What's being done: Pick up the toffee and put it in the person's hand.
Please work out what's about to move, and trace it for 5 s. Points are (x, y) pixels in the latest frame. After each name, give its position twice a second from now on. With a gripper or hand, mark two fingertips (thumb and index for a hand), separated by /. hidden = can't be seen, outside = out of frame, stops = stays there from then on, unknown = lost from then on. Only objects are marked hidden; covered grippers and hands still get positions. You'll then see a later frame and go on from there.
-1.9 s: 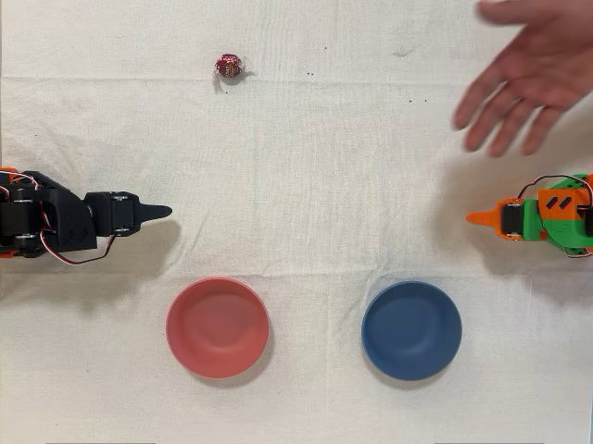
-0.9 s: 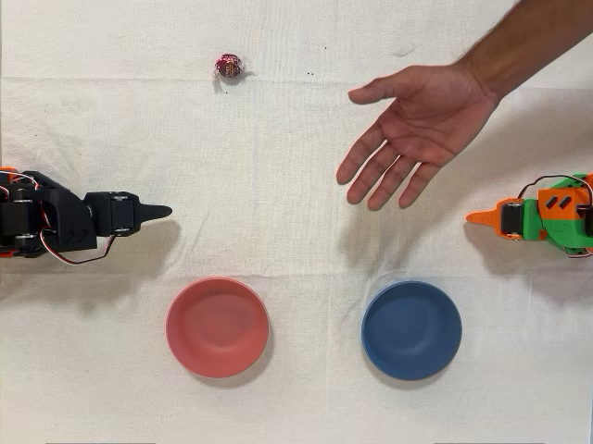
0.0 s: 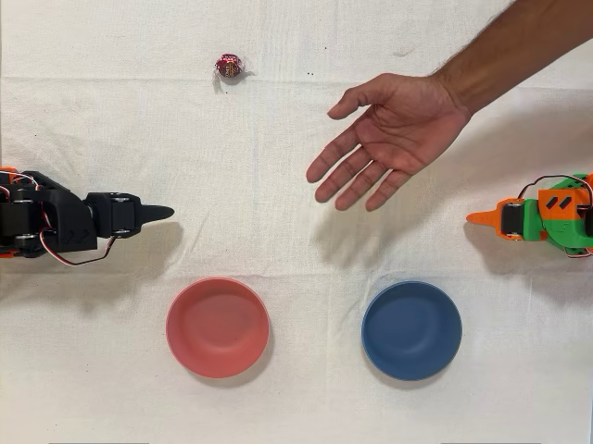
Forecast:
person's hand: (331, 114)/(311, 178) (334, 121)/(314, 184) (336, 127)/(317, 189) (335, 126)/(316, 189) (335, 125)/(316, 189) (331, 121)/(313, 184) (325, 117)/(309, 180) (320, 115)/(303, 178) (316, 120)/(300, 182) stops
gripper: (167, 211)/(167, 211) (170, 209)/(170, 209) (185, 192)/(189, 193) (213, 145)/(221, 143) (220, 111)/(237, 103) (225, 88)/(243, 77) (219, 78)/(237, 66) (223, 69)/(242, 57) (218, 67)/(237, 56) stops

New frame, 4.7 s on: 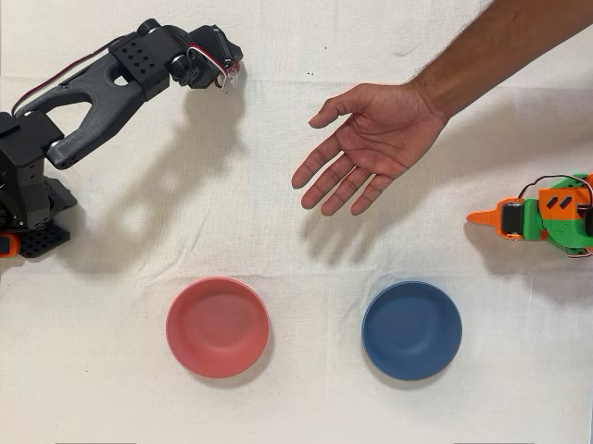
red wrapped toffee: (227, 65) (235, 85) (243, 105) (248, 140) (259, 163) (287, 166) (318, 162) (341, 156) (353, 153) (367, 153) (422, 127)
person's hand: (312, 123)/(296, 184) (313, 123)/(298, 185) (315, 124)/(300, 186) (317, 130)/(303, 192) (314, 127)/(304, 198) (307, 111)/(301, 196) (307, 100)/(301, 193) (303, 95)/(296, 189) (296, 93)/(289, 187) (297, 96)/(293, 192) (341, 79)/(347, 177)
gripper: (221, 67)/(237, 60) (224, 70)/(240, 64) (234, 93)/(250, 88) (245, 133)/(260, 131) (254, 164)/(269, 164) (287, 163)/(302, 163) (318, 158)/(333, 158) (346, 151)/(361, 152) (359, 149)/(373, 150) (360, 148)/(378, 150) (351, 151)/(369, 152)

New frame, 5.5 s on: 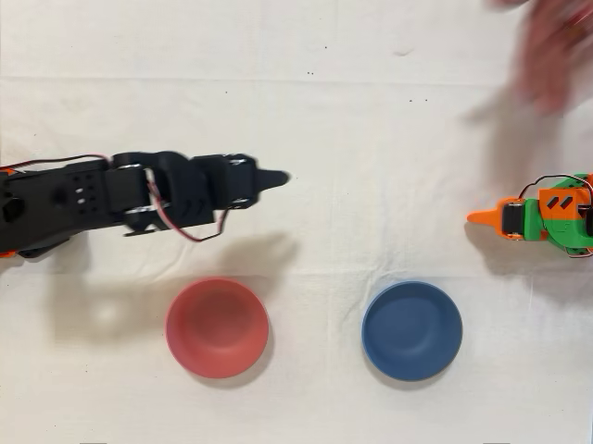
gripper: (284, 174)/(292, 174) (213, 196)/(213, 196) (179, 218)/(179, 218) (172, 226)/(172, 226) (170, 224)/(170, 224) (165, 221)/(165, 221) stops

